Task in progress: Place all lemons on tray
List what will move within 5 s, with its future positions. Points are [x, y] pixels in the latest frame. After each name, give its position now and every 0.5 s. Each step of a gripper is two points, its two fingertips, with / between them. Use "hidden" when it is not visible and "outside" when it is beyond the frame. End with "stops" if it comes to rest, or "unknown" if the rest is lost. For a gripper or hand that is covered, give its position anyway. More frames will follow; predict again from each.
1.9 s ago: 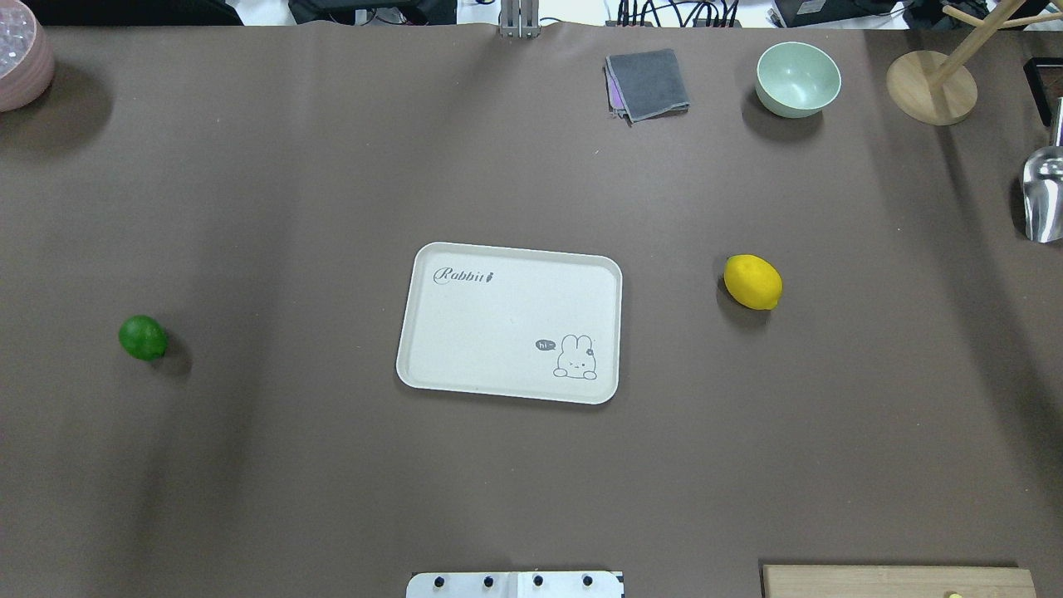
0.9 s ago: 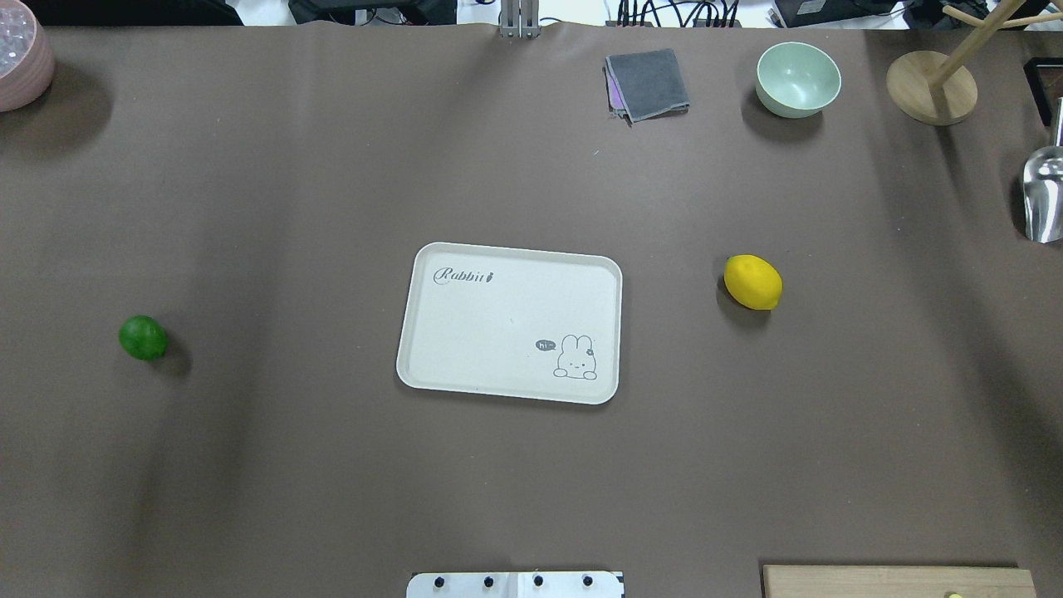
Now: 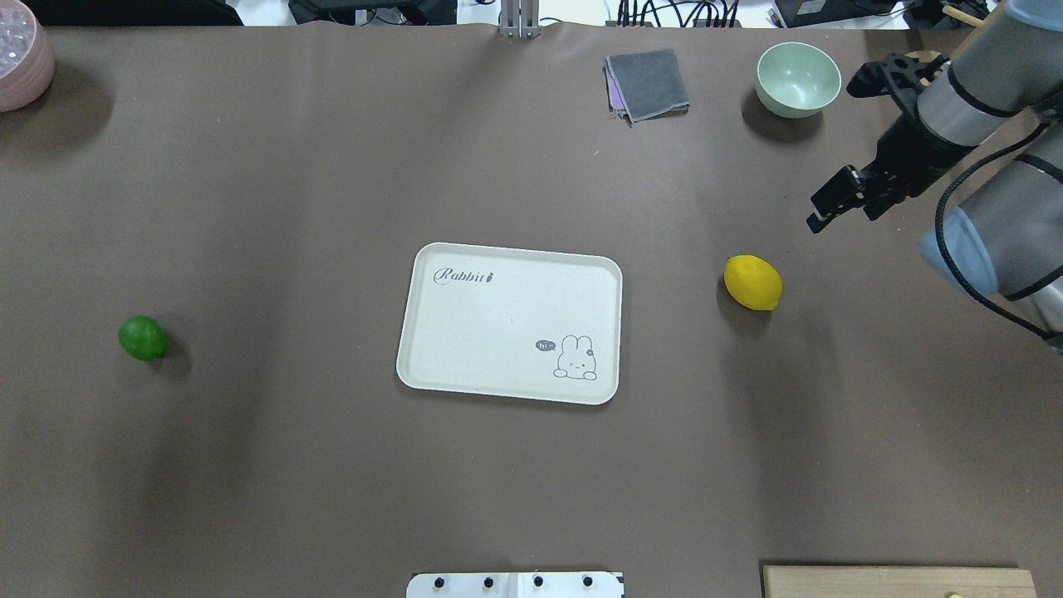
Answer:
yellow lemon: [752, 282] [752, 282] [752, 282] [753, 282] [755, 280] [739, 269] [695, 256] [643, 274] [591, 292] stops
robot's left gripper: outside outside [41, 252]/[112, 243] [54, 292]/[125, 274] [58, 320]/[123, 296] [81, 315]/[144, 288] [88, 322]/[150, 293] [97, 332]/[158, 303] [104, 345]/[165, 317] [124, 351]/[168, 330] [142, 352]/[176, 333]
robot's right gripper: [819, 228]/[872, 217] [750, 247]/[795, 227] [740, 264]/[781, 240] [732, 280]/[771, 253] [733, 292]/[771, 265] [732, 289]/[759, 269] [662, 258]/[690, 237] [585, 285]/[612, 261] [573, 307]/[600, 280] [586, 268]/[625, 234] [667, 229]/[706, 199]

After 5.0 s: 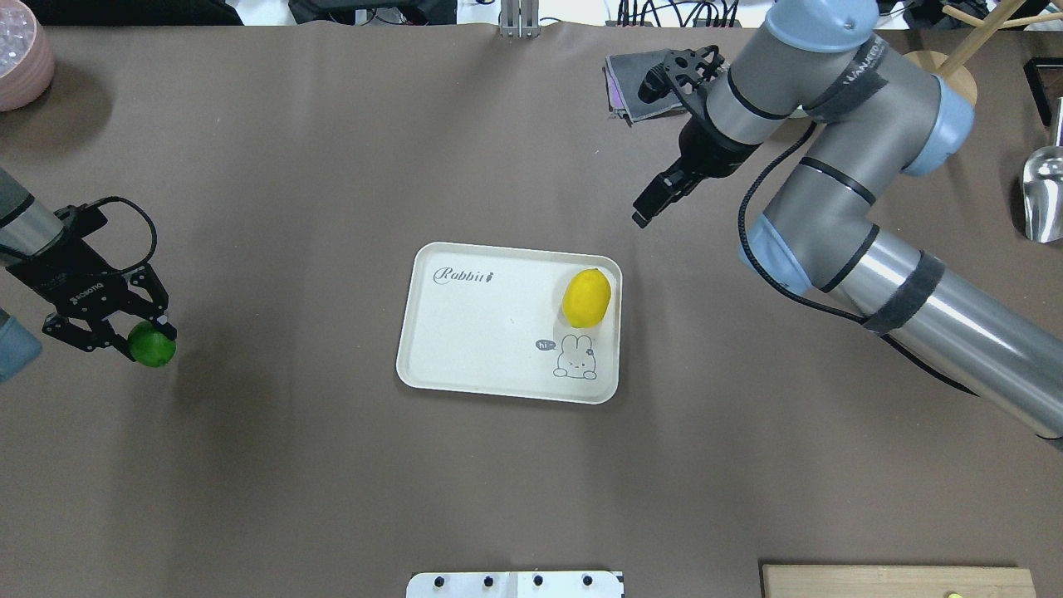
green lemon: [151, 344] [168, 310] [206, 305] [305, 296] [407, 314] [447, 322] [462, 318] [481, 305] [484, 321] [497, 313] [472, 317]
robot's left gripper: [143, 351]/[176, 333] [158, 318]/[192, 302] [215, 304]/[250, 296] [299, 284]/[331, 293] [414, 311]/[444, 329] [448, 315]/[476, 335] [453, 307]/[481, 326] [445, 294]/[494, 327] [371, 252]/[430, 286] [98, 191]/[180, 222] outside
robot's right gripper: [670, 230]/[709, 200] [815, 233]/[855, 207] [946, 219]/[998, 205] [1055, 213]/outside outside outside stops

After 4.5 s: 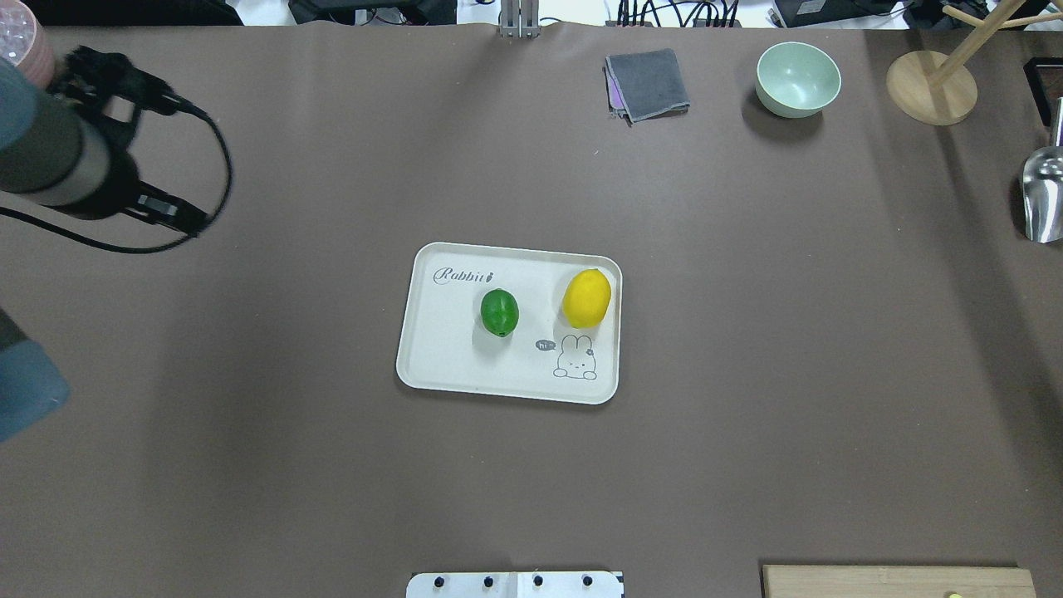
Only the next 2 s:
green lemon: [498, 312] [474, 317] [449, 322] [429, 326] [420, 327]
robot's left gripper: [122, 195]/[201, 227] outside outside outside outside

